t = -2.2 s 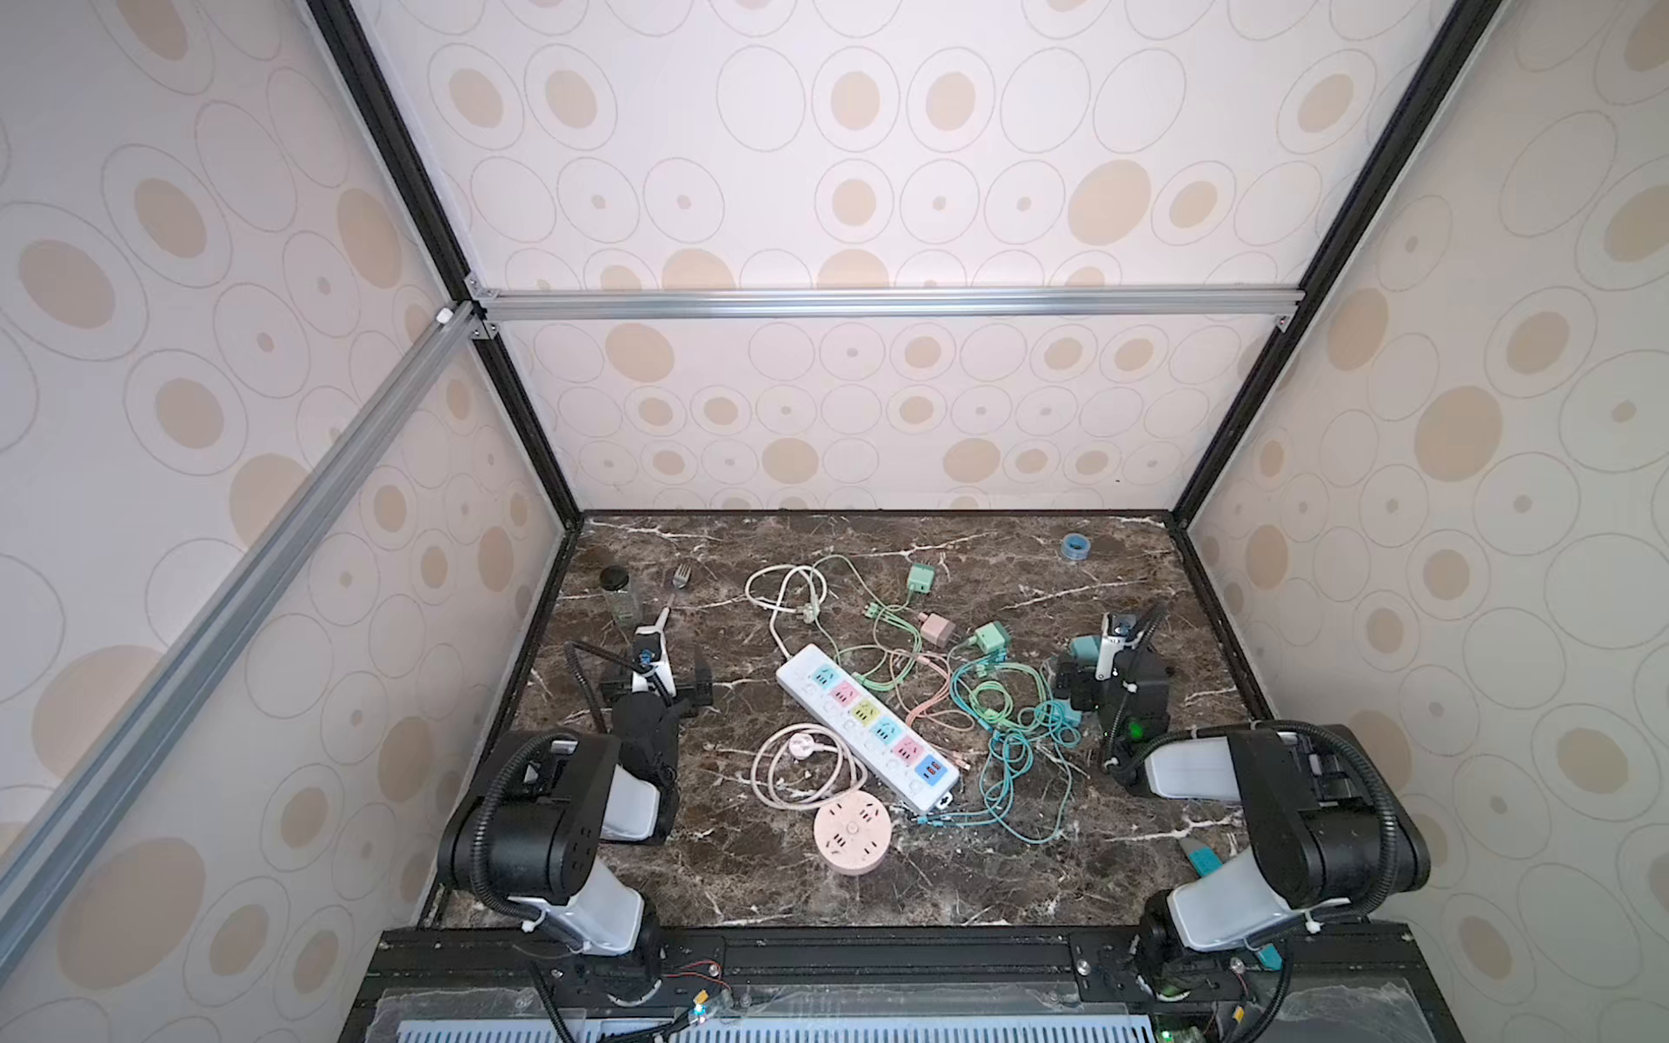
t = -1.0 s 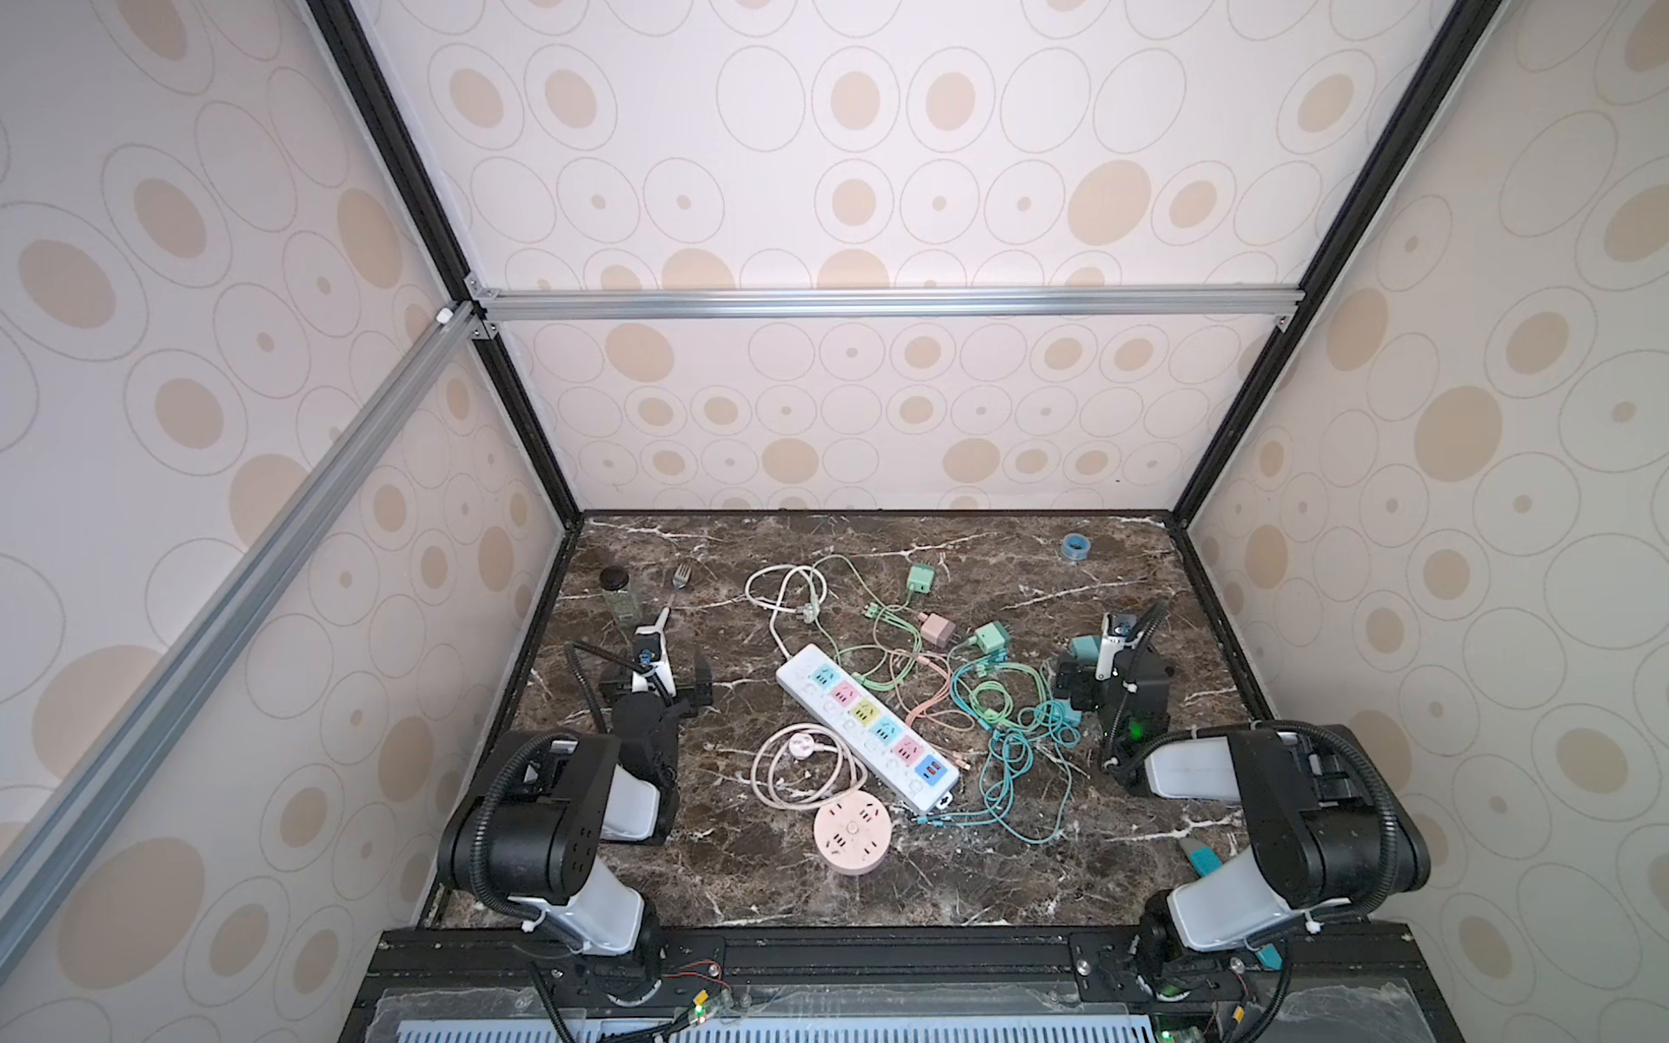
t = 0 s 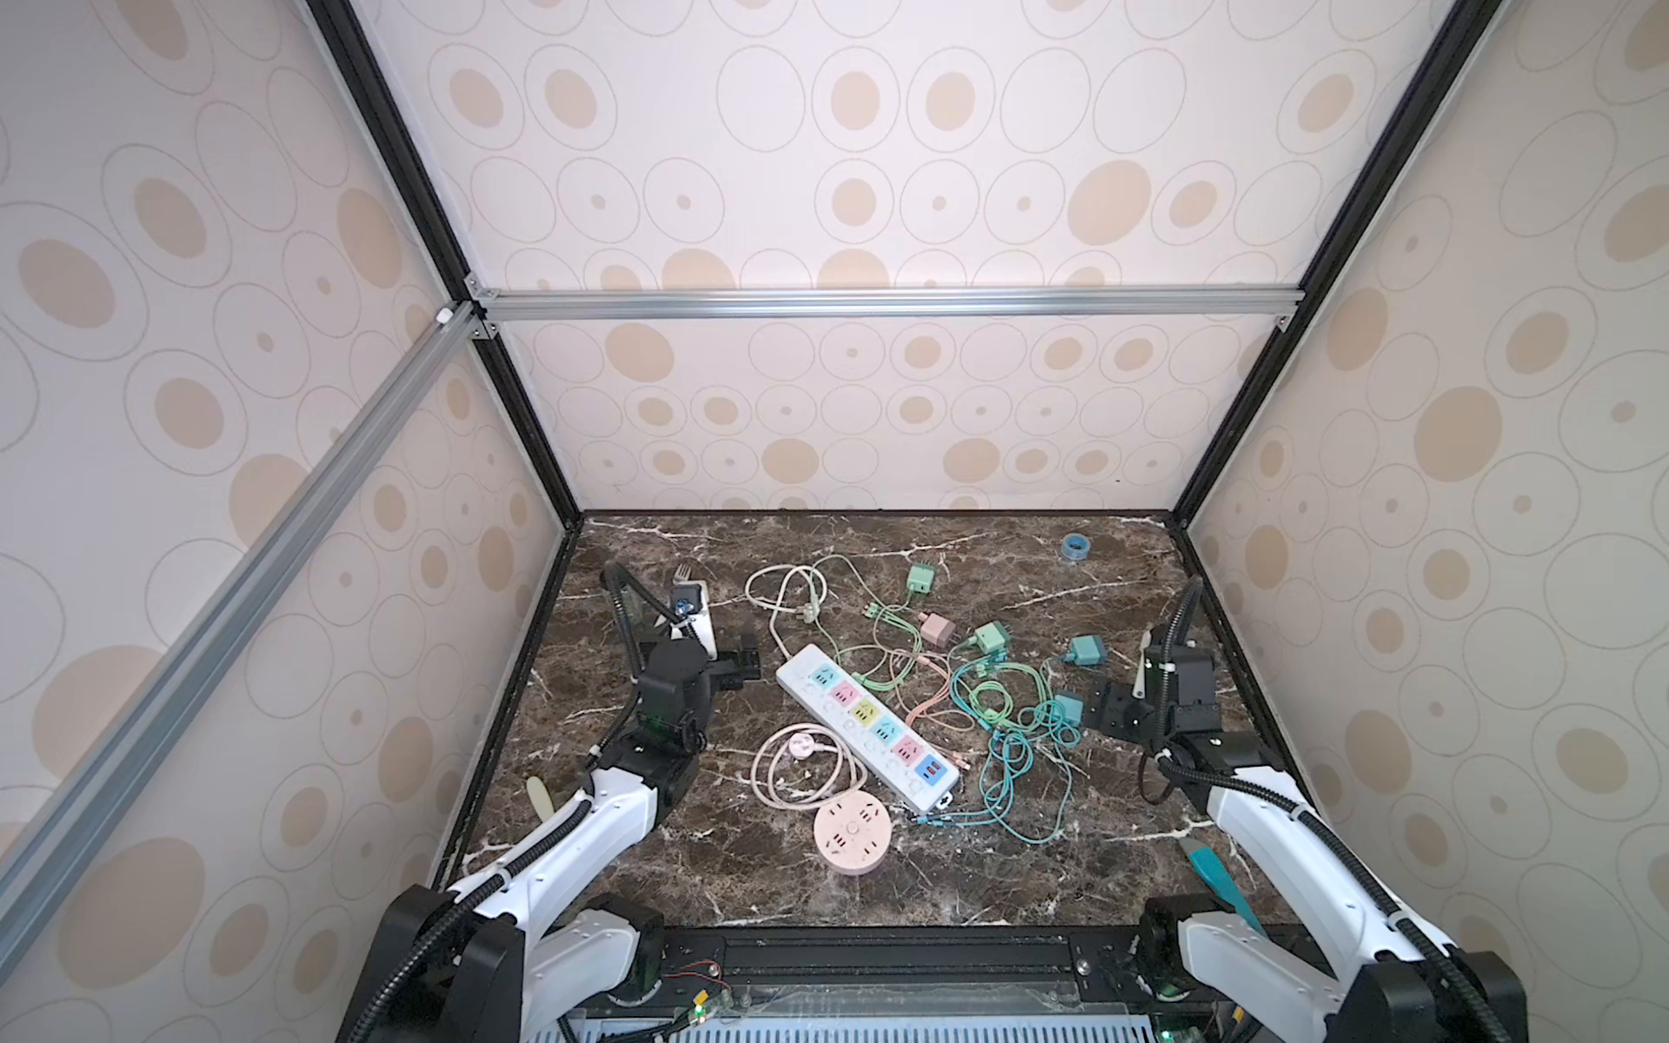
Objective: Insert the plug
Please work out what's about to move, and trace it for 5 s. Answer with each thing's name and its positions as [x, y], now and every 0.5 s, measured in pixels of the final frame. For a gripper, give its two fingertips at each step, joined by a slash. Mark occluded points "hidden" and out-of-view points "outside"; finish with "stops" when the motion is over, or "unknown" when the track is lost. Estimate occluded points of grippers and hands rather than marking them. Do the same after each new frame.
teal charger plug: [1064, 712] [1064, 712] [1064, 712] [1064, 712] [1064, 712] [1064, 712] [1063, 712] [1061, 711] [1064, 705] [1066, 698] [1066, 662]
left gripper: [751, 636]/[756, 670] [771, 662]/[777, 699] [769, 673]/[775, 712] [768, 673]/[773, 714] [767, 673]/[772, 714] [767, 673]/[772, 714] [767, 674]/[771, 716] [768, 675]/[770, 717] [780, 673]/[779, 718] [792, 671]/[788, 719] [816, 676]/[801, 725]
right gripper: [1085, 722]/[1093, 688] [1075, 736]/[1083, 702] [1068, 728]/[1073, 691] [1063, 719]/[1068, 679] [1059, 717]/[1064, 678] [1054, 717]/[1060, 679] [1051, 717]/[1060, 687] [1051, 717]/[1061, 696] [1055, 712]/[1063, 690] [1058, 708]/[1064, 685] [1061, 675]/[1062, 647]

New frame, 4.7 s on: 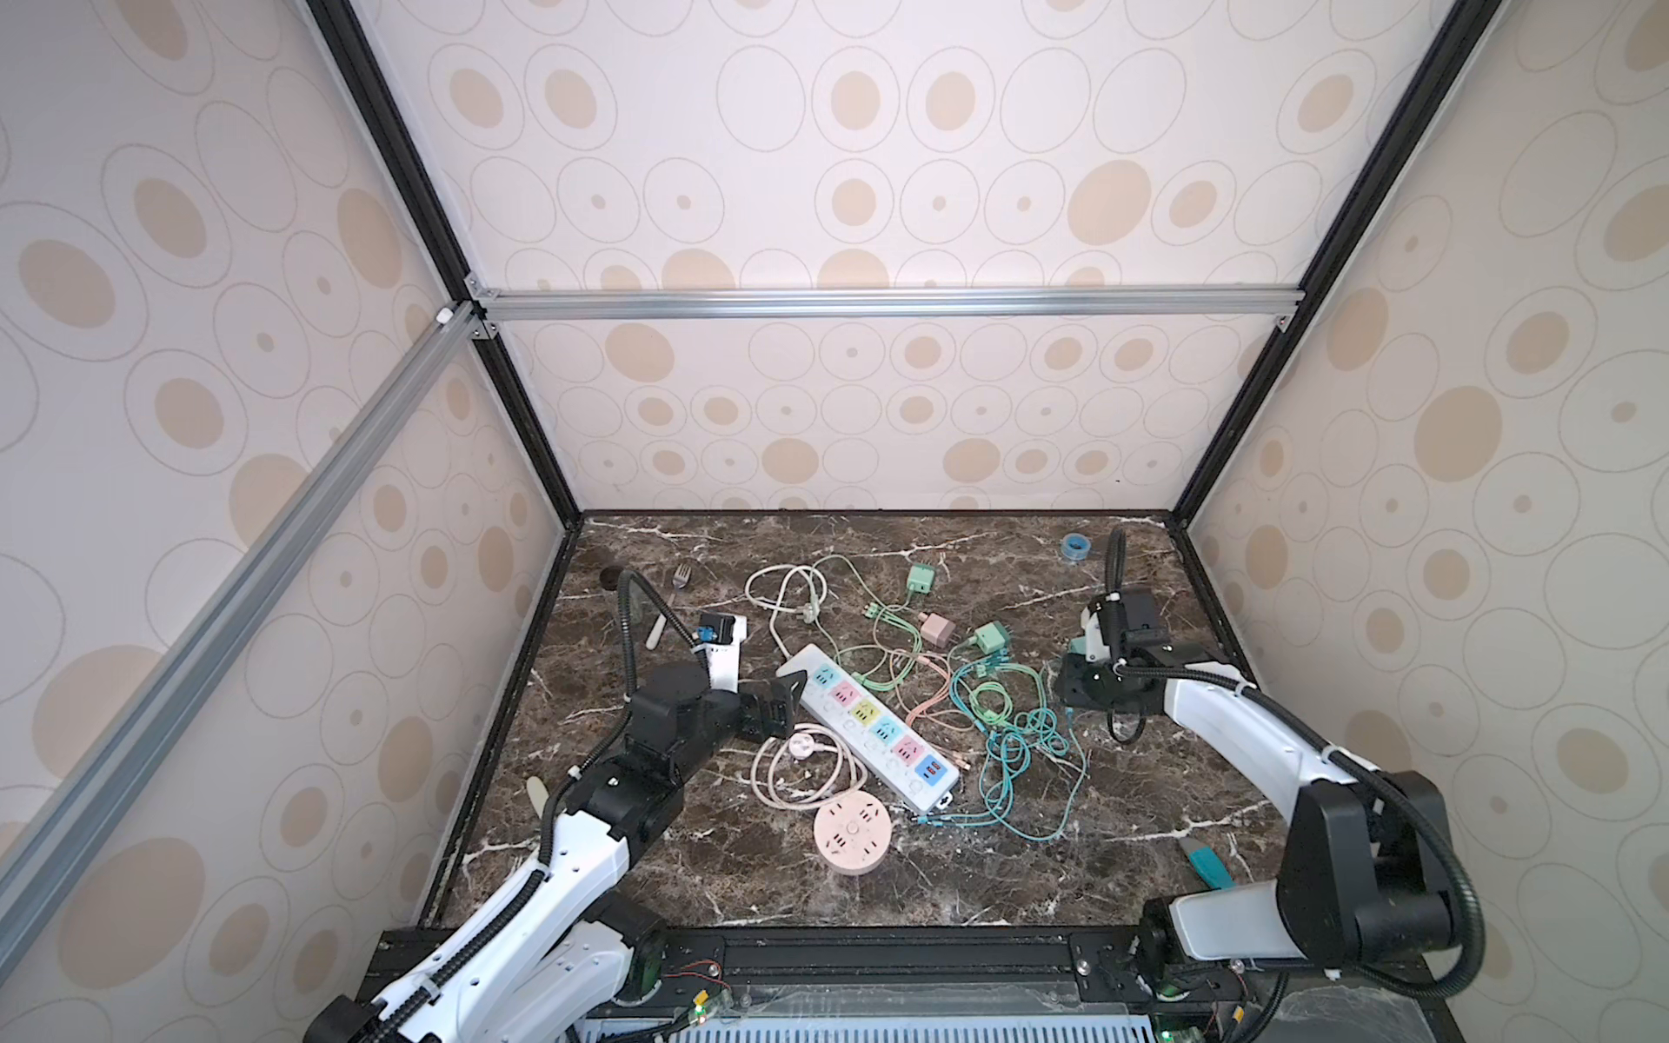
teal charger plug: [1069, 688] [1064, 639] [983, 657] [940, 687] [904, 712] [874, 719] [862, 718] [861, 715] [873, 698] [876, 677] [874, 675]
left gripper: [803, 673]/[795, 722] [827, 678]/[806, 727] [855, 691]/[821, 738] [852, 685]/[866, 723] [856, 689]/[886, 719] [856, 699]/[880, 728] [855, 706]/[866, 730] [855, 704]/[863, 728] [863, 688]/[872, 704] [863, 666]/[874, 682] [861, 665]/[870, 682]
right gripper: [1061, 699]/[1067, 675] [1061, 654]/[1059, 623] [975, 670]/[988, 647] [934, 702]/[946, 676] [898, 728]/[909, 702] [871, 733]/[879, 709] [860, 731]/[867, 707] [860, 735]/[868, 702] [899, 752]/[923, 716] [913, 778]/[954, 741] [896, 756]/[936, 721]

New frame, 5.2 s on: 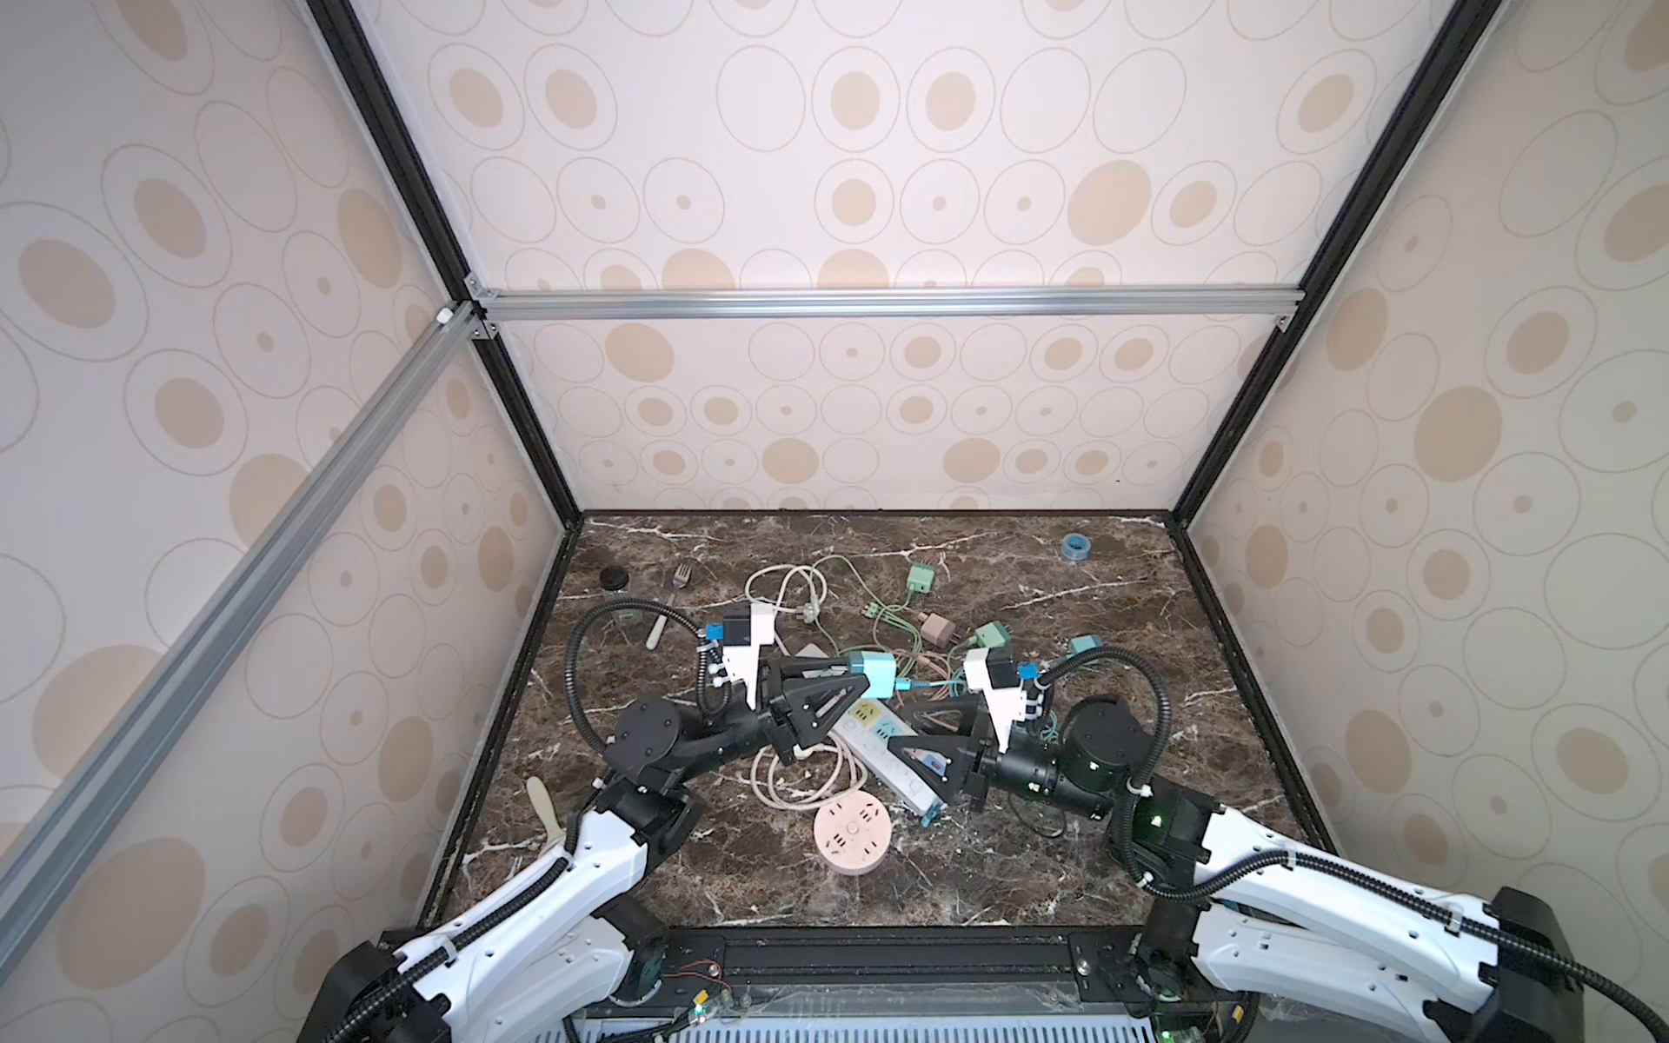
teal charger plug: [874, 675] [872, 679] [871, 683] [867, 683] [864, 683] [867, 681] [888, 682] [920, 688] [949, 690] [947, 661] [921, 641]
left gripper: [861, 665]/[868, 683] [858, 668]/[866, 690] [855, 670]/[863, 696] [851, 670]/[859, 696] [850, 670]/[858, 696] [849, 668]/[859, 700] [843, 663]/[861, 706] [831, 676]/[842, 722] [822, 703]/[807, 751] [786, 674]/[786, 714] [778, 661]/[781, 696]
right gripper: [889, 746]/[928, 712] [887, 727]/[915, 694] [884, 709]/[902, 675] [869, 696]/[889, 664] [862, 692]/[882, 662] [867, 686]/[884, 662] [886, 685]/[901, 664] [914, 694]/[929, 674] [941, 698]/[957, 680] [939, 667]/[955, 651] [914, 647]/[928, 631]

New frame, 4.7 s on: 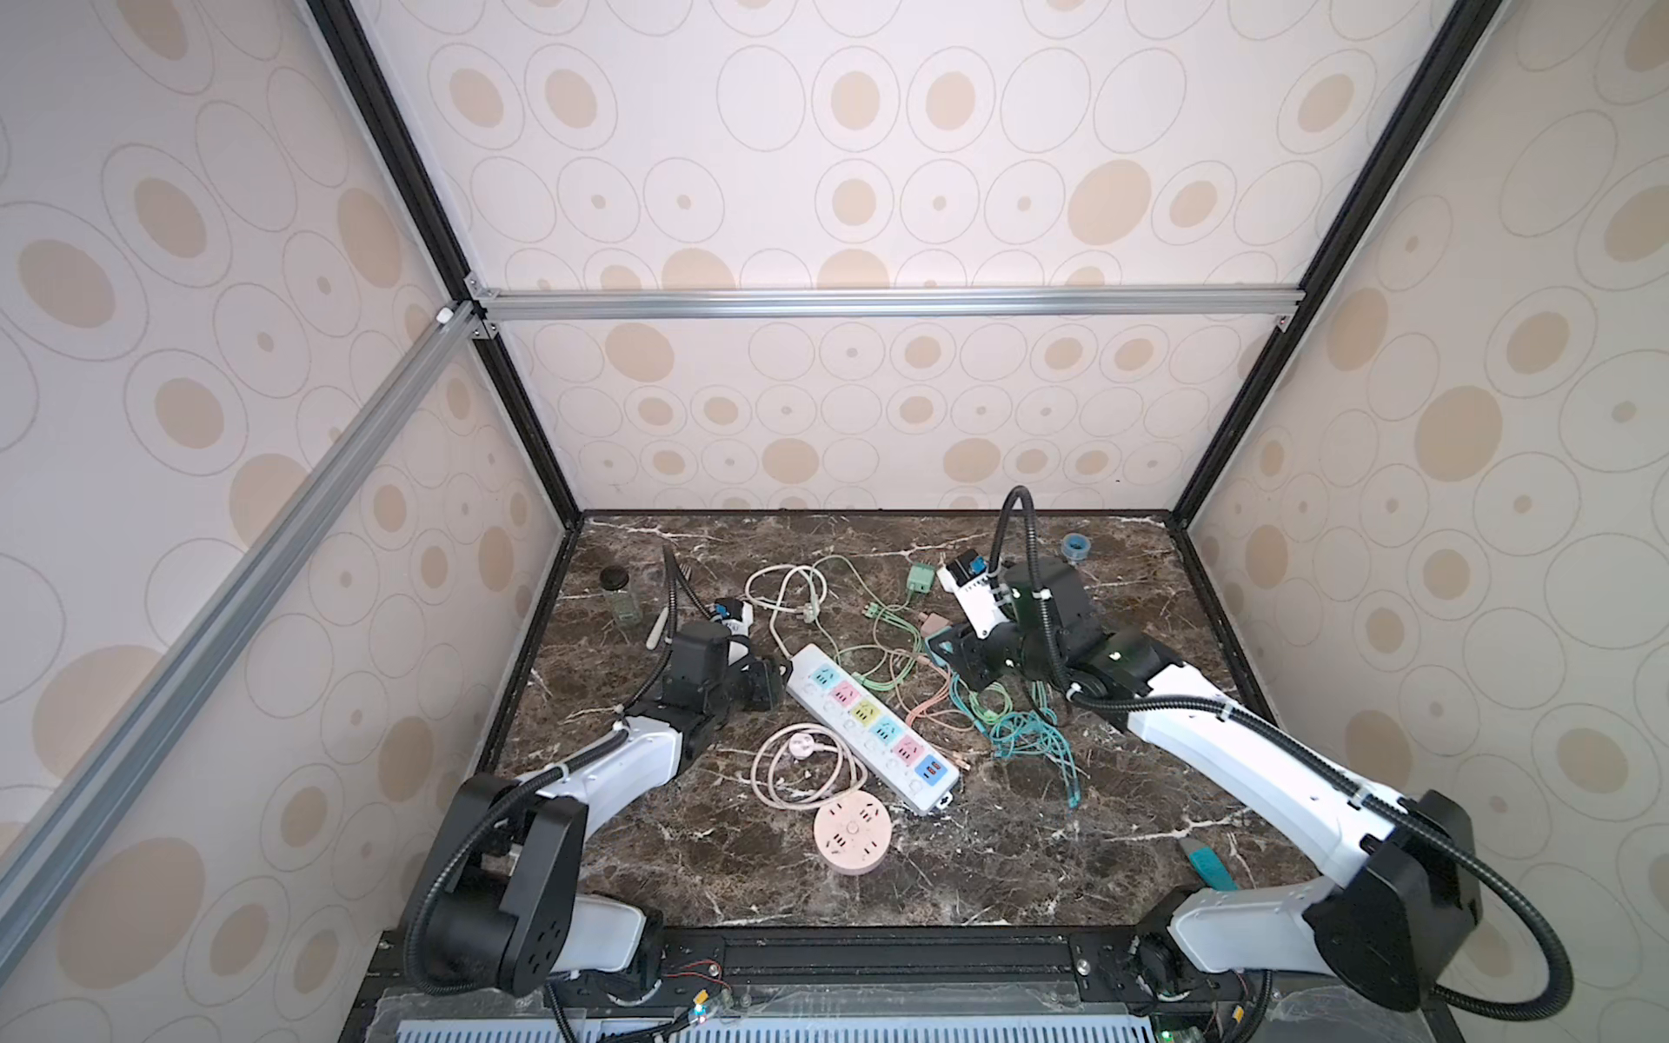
teal charger plug: [941, 647] [902, 636] [868, 630] [849, 639] [838, 657] [831, 666] stops
right gripper: [934, 652]/[949, 636] [896, 643]/[910, 626] [863, 638]/[876, 619] [844, 646]/[857, 629] [832, 662]/[845, 647] [825, 670]/[839, 655] stops

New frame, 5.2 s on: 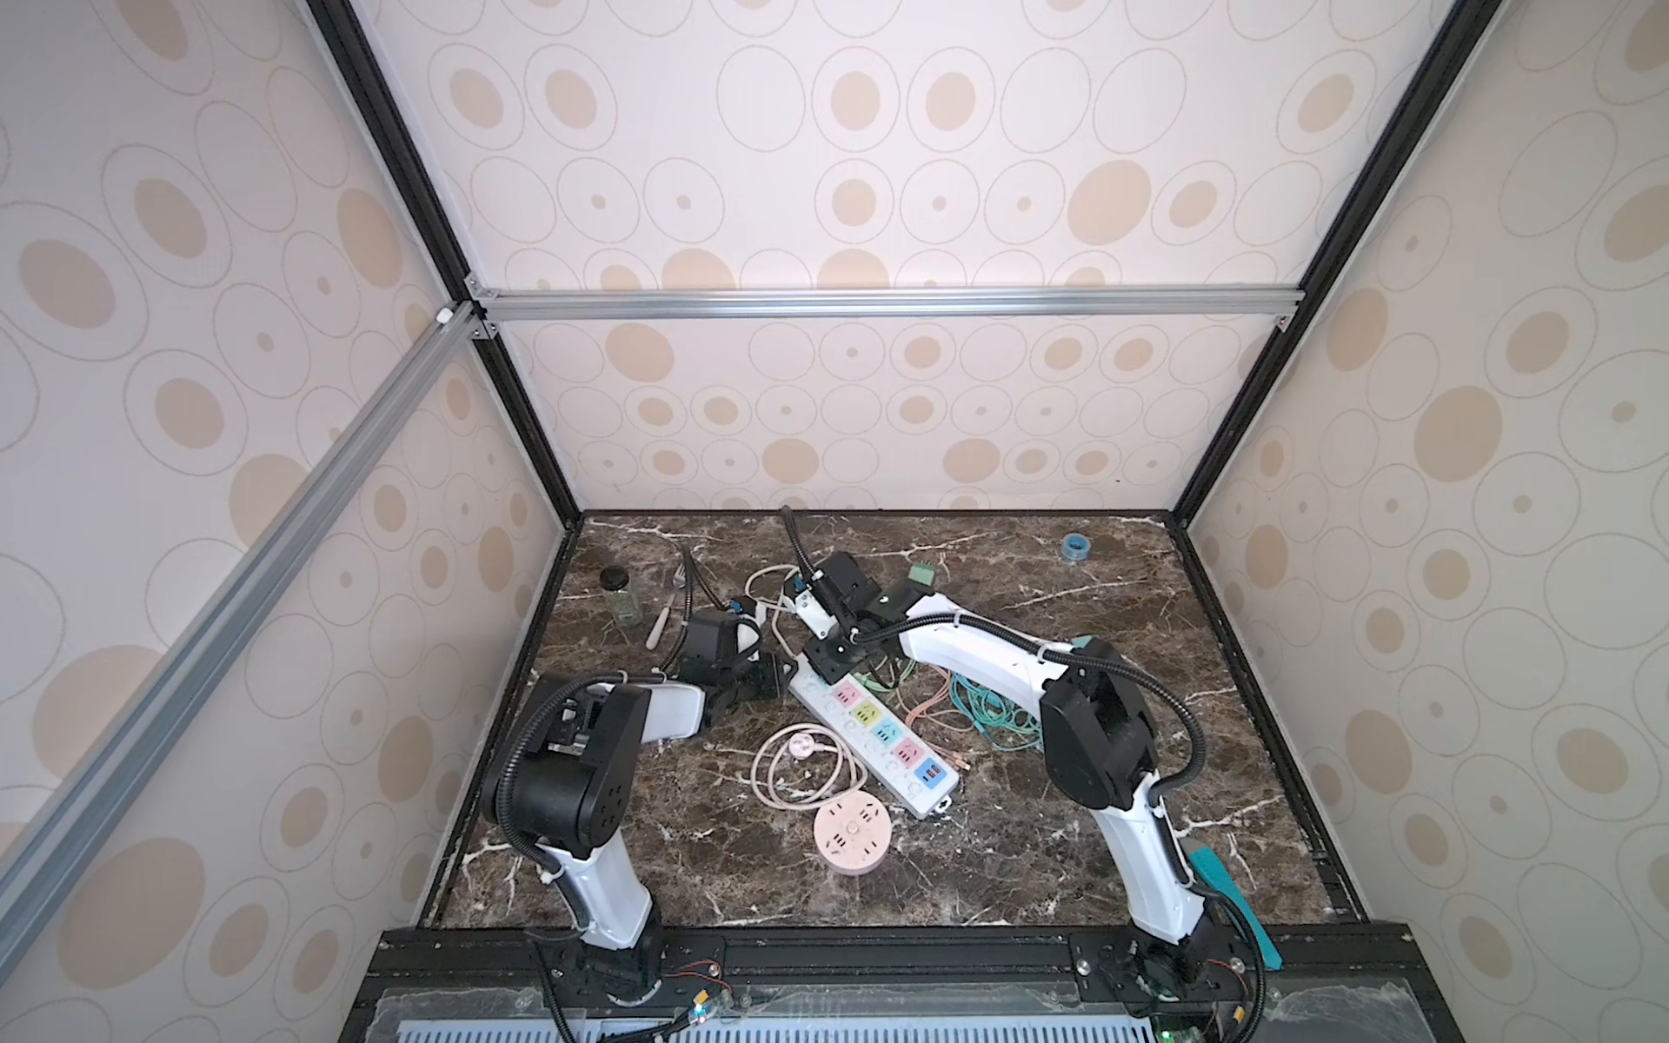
right gripper: [819, 675]/[834, 660] [819, 675]/[834, 660] [819, 675]/[834, 660] [819, 675]/[834, 660] [819, 678]/[836, 662] [819, 684]/[837, 665] [821, 686]/[838, 667] [823, 689]/[839, 669] [823, 692]/[840, 669] [841, 702]/[855, 676] [902, 728]/[903, 700]

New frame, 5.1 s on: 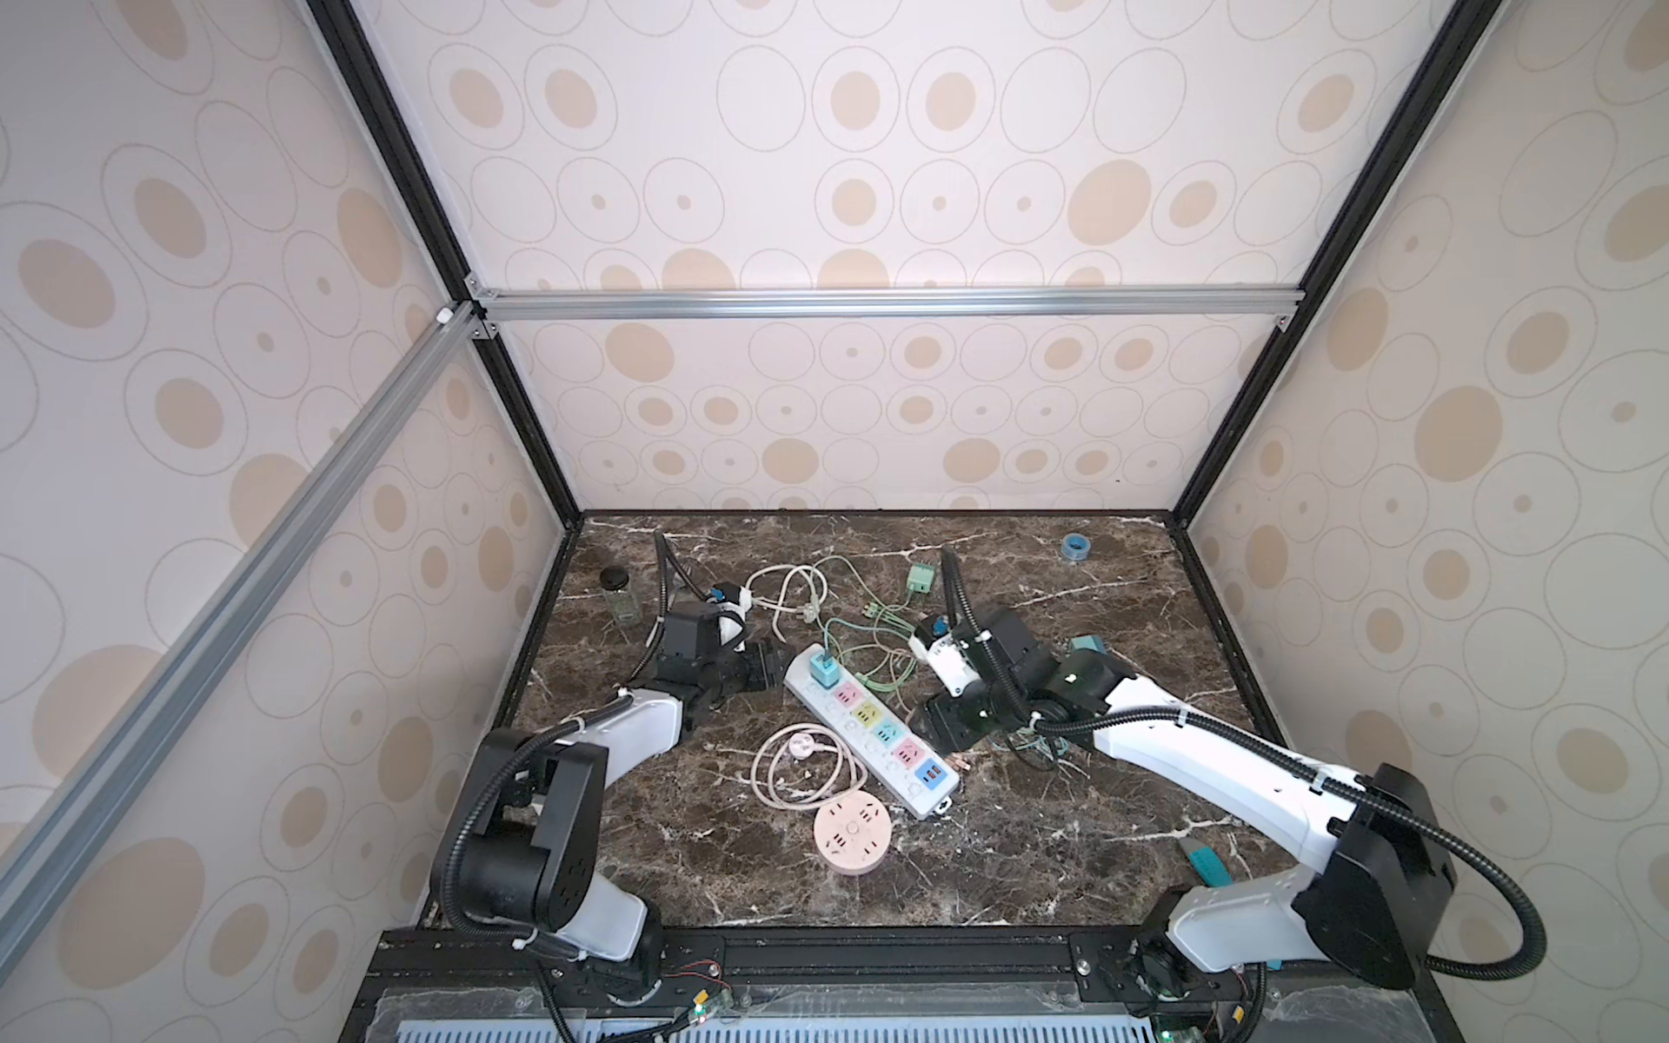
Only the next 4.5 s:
teal charger plug: [1085, 652] hidden hidden hidden hidden [1076, 651] [1073, 648] [1069, 644] [1067, 647] [1035, 616]
left gripper: [788, 647]/[782, 683] [754, 649]/[759, 691] [741, 666]/[747, 711] [738, 677]/[745, 724] [740, 682]/[744, 730] [744, 684]/[746, 735] [747, 686]/[746, 739] [751, 686]/[746, 743] [743, 686]/[746, 743] [747, 681]/[759, 733]
right gripper: [918, 735]/[915, 707] [988, 704]/[983, 665] [1035, 683]/[1037, 642] [1058, 670]/[1065, 632] [1055, 659]/[1068, 625] [1052, 651]/[1071, 624] [1052, 646]/[1076, 630] [1056, 644]/[1080, 639] [1053, 644]/[1077, 639] [1028, 627]/[1035, 603]

